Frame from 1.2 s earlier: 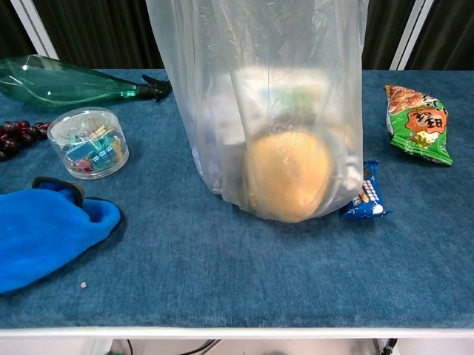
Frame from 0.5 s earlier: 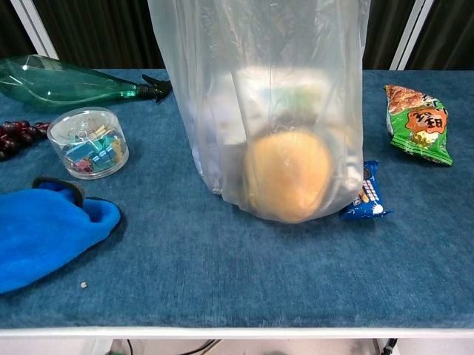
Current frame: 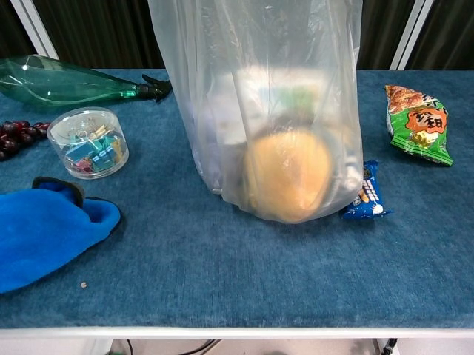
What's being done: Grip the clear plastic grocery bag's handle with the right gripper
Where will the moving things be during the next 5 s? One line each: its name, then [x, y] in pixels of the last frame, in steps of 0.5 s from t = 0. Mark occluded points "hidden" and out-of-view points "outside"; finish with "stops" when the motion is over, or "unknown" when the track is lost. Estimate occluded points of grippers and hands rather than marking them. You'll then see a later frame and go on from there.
clear plastic grocery bag: [265, 100] [264, 100] [264, 100] [265, 101] [264, 104] [261, 104] [258, 105] stops

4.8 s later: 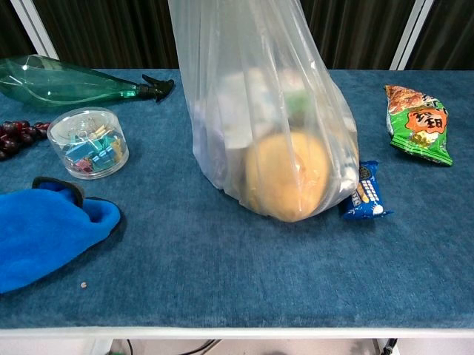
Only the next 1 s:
clear plastic grocery bag: [259, 109] [253, 106] [225, 112]

